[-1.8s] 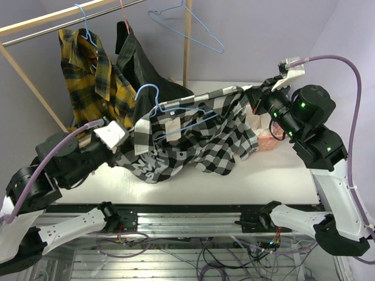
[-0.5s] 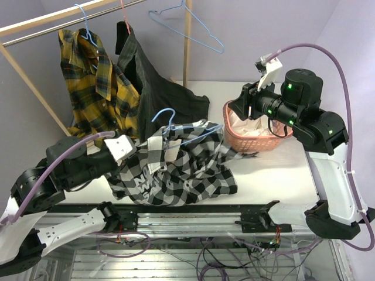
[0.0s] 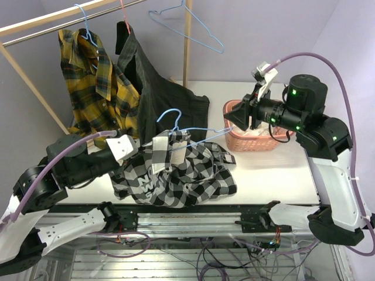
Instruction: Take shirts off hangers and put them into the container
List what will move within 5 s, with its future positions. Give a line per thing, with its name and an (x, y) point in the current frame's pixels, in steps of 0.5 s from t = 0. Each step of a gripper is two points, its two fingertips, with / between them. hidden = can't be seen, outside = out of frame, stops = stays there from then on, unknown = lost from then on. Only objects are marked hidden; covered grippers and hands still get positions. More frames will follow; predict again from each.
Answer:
black and white checkered shirt: (175, 170) (176, 172) (177, 167) (179, 162) (182, 159) (183, 155) (184, 156) (185, 159) (186, 162) stops
blue wire hanger: (178, 139) (190, 140) (201, 131) (214, 123) (229, 112) (241, 108) (256, 112) (244, 120) (233, 127) (221, 105) (206, 73)
robot's left gripper: (144, 152)/(144, 152) (155, 152)/(155, 152) (153, 145)/(153, 145) (177, 125)/(179, 128) (160, 111)/(178, 125) (142, 107)/(163, 120) (148, 112)/(151, 114) (151, 109)/(154, 111) (154, 113)/(157, 115) (152, 117)/(156, 119) (135, 126)/(142, 129)
robot's right gripper: (225, 114)/(231, 108) (220, 135)/(224, 126) (221, 136)/(221, 136) (241, 126)/(242, 125) (254, 122)/(255, 122) (266, 120)/(267, 120) (281, 127)/(282, 127) (293, 139)/(294, 139) (245, 142)/(245, 141) (254, 127)/(255, 126) (238, 98)/(239, 98)

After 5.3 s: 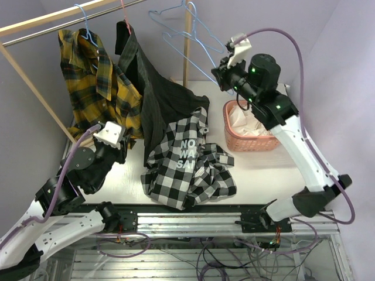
black and white checkered shirt: (186, 162) (186, 162) (186, 162) (186, 162) (186, 162) (186, 162) (186, 162) (186, 162) (186, 164) (192, 160) (209, 137)
blue wire hanger: (196, 52) (181, 34) (171, 23) (161, 29) (160, 31) stops
robot's left gripper: (123, 132)/(130, 135) (119, 135)/(125, 137) (120, 135)/(126, 138) (123, 134)/(130, 137) (114, 133)/(124, 136) (113, 139)/(122, 141) stops
robot's right gripper: (213, 70)/(213, 69) (197, 49)/(197, 49) (183, 37)/(183, 37) (177, 50)/(179, 48) (191, 67)/(207, 57) (196, 138)/(212, 132) (191, 168)/(210, 167) (186, 173)/(204, 174) (168, 164)/(186, 166) (178, 163)/(178, 163) (222, 104)/(223, 104)

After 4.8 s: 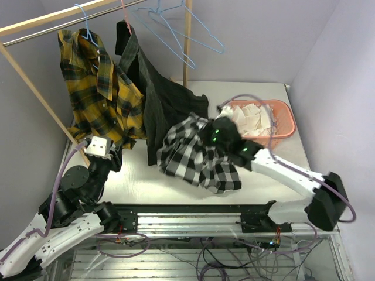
black and white checkered shirt: (198, 153) (234, 105) (272, 80) (303, 81) (333, 81) (309, 109) (303, 121) (278, 124) (256, 121) (238, 117) (247, 90)
pink plastic basket: (258, 125) (259, 125) (259, 125) (259, 125) (259, 125) (259, 125) (259, 125) (251, 124) (241, 125) (232, 126) (229, 126)
white shirt: (252, 121) (252, 121) hidden hidden (252, 121) (252, 121) (252, 121) (244, 121) hidden hidden (222, 123)
robot's left gripper: (113, 140)/(122, 142) (113, 141)/(121, 142) (109, 141)/(118, 143) (110, 142)/(118, 143) (115, 141)/(123, 143) (117, 141)/(125, 144) (123, 142)/(130, 144) (126, 142)/(134, 145) stops
robot's right gripper: (199, 133)/(200, 133) (255, 77)/(255, 77) (289, 32)/(290, 32) (313, 13)/(313, 13) (352, 27)/(353, 28) (318, 77)/(319, 78) (330, 89)/(330, 89) (275, 100)/(276, 100) (253, 92)/(253, 92) (220, 91)/(221, 91) (273, 55)/(274, 55)

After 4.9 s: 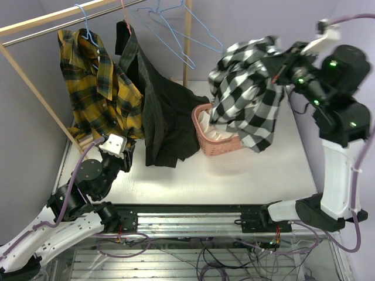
black and white checkered shirt: (247, 91) (248, 83) (250, 75) (252, 68) (254, 69) (253, 81) (240, 95) (236, 113) (240, 122) (255, 122) (266, 118)
pink plastic basket: (229, 126) (229, 126) (229, 126) (229, 126) (229, 126) (229, 126) (229, 126) (229, 126) (231, 126) (245, 125) (257, 119)
white shirt: (222, 123) (222, 123) (222, 123) (222, 123) (222, 123) (222, 123) (222, 123) (222, 123) hidden (235, 124) hidden
robot's right gripper: (263, 59)/(263, 59) (291, 54)/(292, 54) (268, 51)/(269, 51) (272, 25)/(273, 25) (275, 28)/(276, 28) (275, 35)/(276, 35) (252, 61)/(253, 61) (236, 93)/(236, 93) (225, 122)/(226, 122) (244, 130)/(245, 130) (258, 121)/(260, 122)

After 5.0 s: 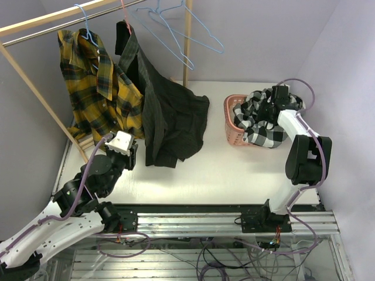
robot's right gripper: (257, 120)/(261, 121) (269, 88)/(283, 94) (295, 86)/(302, 90) (280, 99)/(285, 102) (246, 112)/(251, 114) (241, 123)/(247, 125) (254, 98)/(263, 102) (262, 122)/(275, 128) (244, 148)/(257, 154) (239, 148)/(253, 153) (242, 141)/(255, 147)

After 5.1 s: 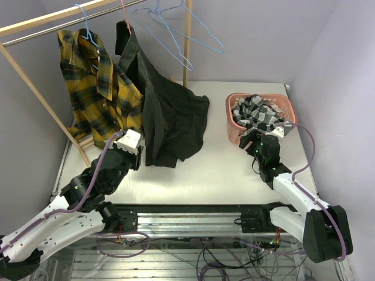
robot's right gripper: (242, 138)/(254, 144) (257, 130)/(258, 130) (270, 126)/(285, 136) (268, 141)/(278, 151) (270, 136)/(276, 140) (267, 135)/(278, 142) (269, 139)/(280, 146) (266, 136)/(274, 139) (269, 129)/(270, 129) (268, 101)/(269, 101) (247, 113)/(248, 113)

